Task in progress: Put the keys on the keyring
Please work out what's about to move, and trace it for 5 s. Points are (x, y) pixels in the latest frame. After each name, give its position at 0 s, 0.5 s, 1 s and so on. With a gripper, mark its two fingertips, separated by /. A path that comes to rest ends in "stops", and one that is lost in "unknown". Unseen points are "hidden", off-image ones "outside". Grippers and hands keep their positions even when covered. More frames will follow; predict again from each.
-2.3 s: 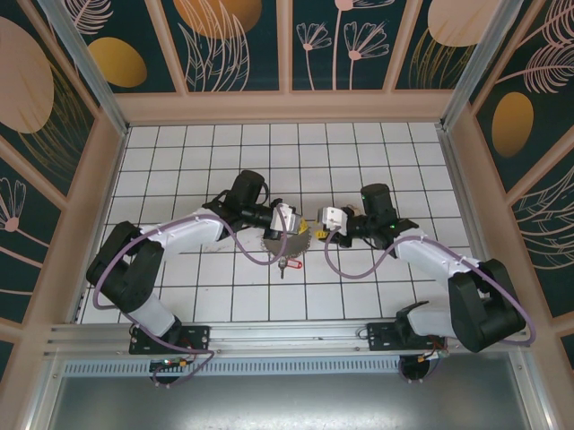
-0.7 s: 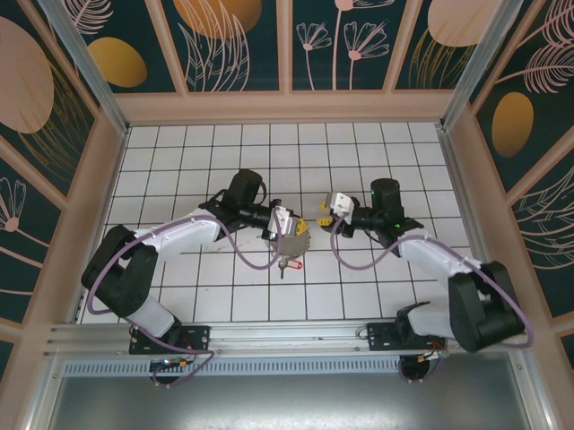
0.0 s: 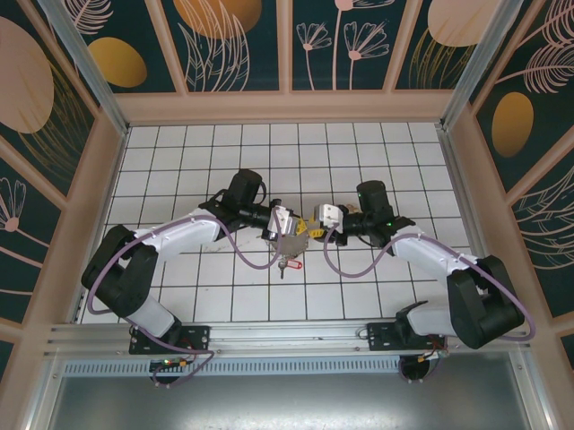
metal ring plate with keyrings: (288, 240) (289, 239) (291, 237) (294, 237) (294, 236) (297, 236) (296, 236) (294, 229) (292, 223) (291, 219) (294, 218)
key with red tag: (290, 265) (288, 265) (288, 265) (292, 262) (292, 262) (294, 261) (295, 260) (295, 255) (294, 249) (296, 246) (302, 245)
robot's left gripper: (304, 228)/(304, 229) (304, 226)/(304, 227) (301, 217)/(301, 223) (302, 217)/(301, 223) (299, 216)/(298, 226) (304, 219)/(303, 226) (304, 225)/(304, 226) (299, 215)/(299, 216) (293, 207)/(293, 208) stops
robot's right gripper: (309, 233)/(309, 224) (306, 229)/(306, 229) (307, 226)/(307, 226) (307, 226)/(307, 225) (307, 226)/(307, 226) (306, 223)/(306, 223) (307, 226)/(307, 225) (317, 227)/(323, 207) (370, 171)/(393, 178) (360, 190)/(372, 193) (353, 210)/(358, 211)

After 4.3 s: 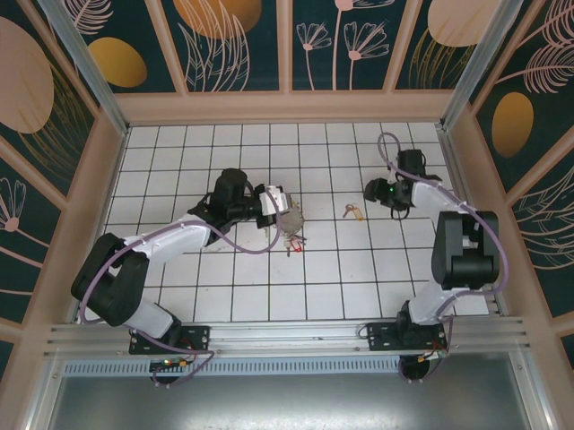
key with red tag: (294, 246) (300, 245) (305, 245) (303, 245) (301, 245) (301, 245) (301, 245) (302, 244) (304, 239) (305, 235) (305, 234)
key with yellow tag: (353, 211) (352, 212) (350, 212) (349, 211) (347, 210) (344, 210) (328, 208) (309, 209) (299, 207) (294, 202) (294, 201)
robot's right gripper: (368, 195)/(384, 201) (357, 204)/(366, 206) (351, 210)/(356, 211) (348, 209)/(354, 210) (347, 205)/(353, 206) (349, 204)/(349, 204) (330, 200)/(330, 200) (309, 209)/(309, 209) (300, 205)/(300, 205) (297, 199)/(297, 199) (298, 195)/(298, 195)

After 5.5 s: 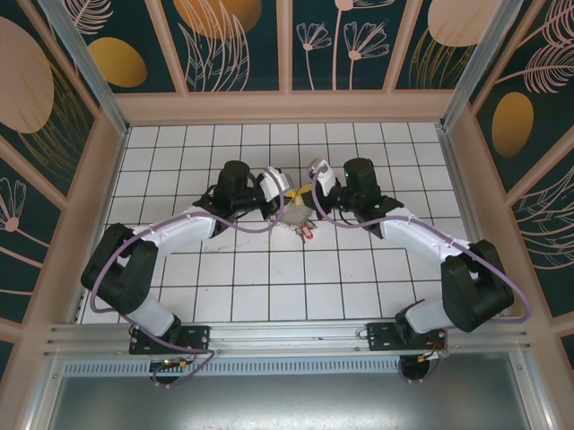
key with red tag: (306, 233) (306, 233) (306, 235) (305, 234) (304, 230) (285, 225) (257, 224) stops
key with yellow tag: (297, 199) (299, 197) (296, 193) (301, 195) (304, 195) (307, 195) (322, 198) (358, 202) (363, 203) (360, 204) (358, 204)
robot's left gripper: (294, 193)/(295, 194) (296, 192)/(296, 192) (296, 193)/(297, 193) (295, 192)/(295, 192) (295, 188)/(295, 189) (295, 188)/(296, 189) (294, 187)/(294, 188) (287, 182)/(290, 186) (266, 175)/(274, 179) (230, 171)/(256, 177) (231, 182)/(256, 189)
robot's right gripper: (299, 194)/(299, 193) (299, 192)/(299, 191) (296, 189)/(296, 188) (303, 192)/(304, 192) (305, 184)/(305, 184) (306, 188)/(306, 188) (322, 182)/(322, 182) (372, 186)/(372, 186) (363, 201)/(369, 200) (325, 185)/(331, 186) (321, 191)/(327, 193)

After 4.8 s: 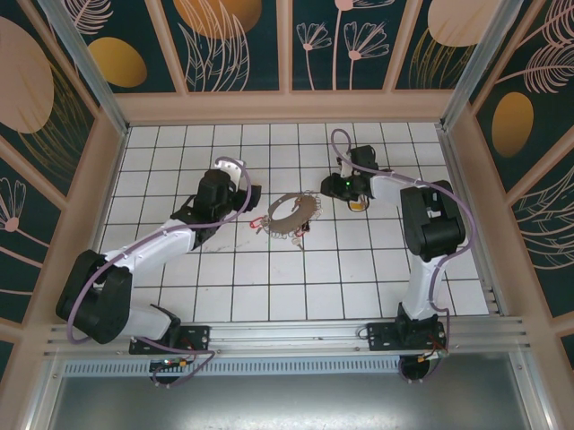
robot's left gripper: (229, 180)/(254, 186) (233, 186)/(257, 193) (235, 188)/(259, 195) (237, 190)/(260, 197) (238, 191)/(261, 197) (246, 189)/(268, 195) stops
robot's right gripper: (322, 191)/(329, 193) (318, 190)/(324, 193) (315, 191)/(319, 193) (314, 193)/(317, 195) (312, 195)/(312, 195) (312, 195)/(313, 196) (314, 185)/(318, 186) (306, 188)/(310, 189) (308, 192)/(310, 192) stops

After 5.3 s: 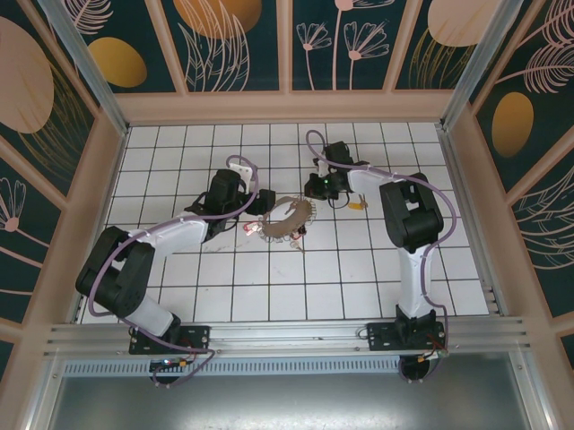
metal ring plate with keyrings: (287, 218) (289, 207) (291, 197) (292, 186) (295, 189) (297, 190) (298, 189) (300, 186) (304, 183) (309, 181) (315, 190)
key with red tag: (252, 228) (258, 222) (264, 216) (270, 211) (272, 208) (273, 206) (273, 206) (282, 204) (298, 204) (302, 201) (308, 209)
robot's left gripper: (249, 190)/(271, 194) (263, 190)/(281, 199) (279, 178)/(290, 190) (283, 165)/(294, 178) (289, 169)/(297, 180) (294, 175)/(299, 184) (294, 171)/(298, 177) (293, 168)/(299, 175) (296, 170)/(297, 170) (298, 167)/(298, 168) (298, 173)/(298, 174)
robot's right gripper: (306, 195)/(306, 195) (309, 191)/(310, 191) (300, 175)/(300, 175) (301, 170)/(301, 170) (302, 171)/(302, 171) (301, 170)/(301, 170) (301, 170)/(301, 171) (300, 170)/(300, 170) (301, 167)/(301, 167) (325, 157)/(330, 162) (328, 167)/(333, 161)

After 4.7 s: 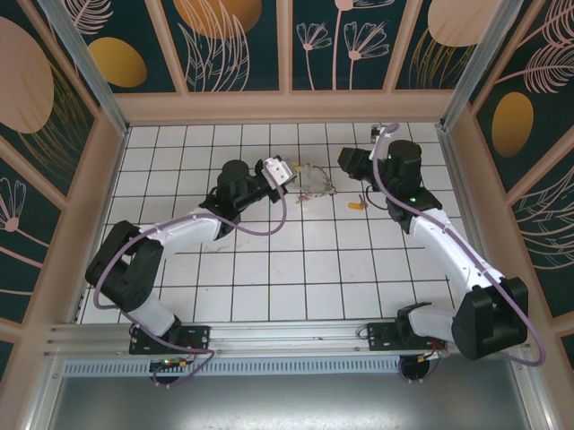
metal ring plate with keyrings: (313, 180) (316, 196) (312, 214) (310, 227) (312, 229) (313, 230) (311, 229) (308, 222) (308, 225) (310, 228) (303, 224)
key with red tag: (302, 199) (312, 215) (315, 238) (307, 254) (310, 250) (314, 256) (311, 251) (306, 230) (303, 238) (306, 244) (303, 245)
robot's left gripper: (296, 167)/(297, 168) (301, 180)/(301, 181) (302, 197)/(302, 198) (304, 202)/(304, 203) (305, 205)/(305, 206) (306, 206)/(306, 207) (307, 206)/(307, 207) (308, 205)/(308, 206) (308, 204)/(308, 209) stops
robot's right gripper: (340, 151)/(347, 152) (324, 179)/(326, 175) (311, 204)/(312, 195) (314, 204)/(314, 197) (309, 206)/(310, 197) (311, 208)/(312, 198) (313, 215)/(314, 206) (310, 211)/(311, 204) (311, 208)/(311, 207) (311, 210)/(311, 210) (308, 207)/(308, 207)

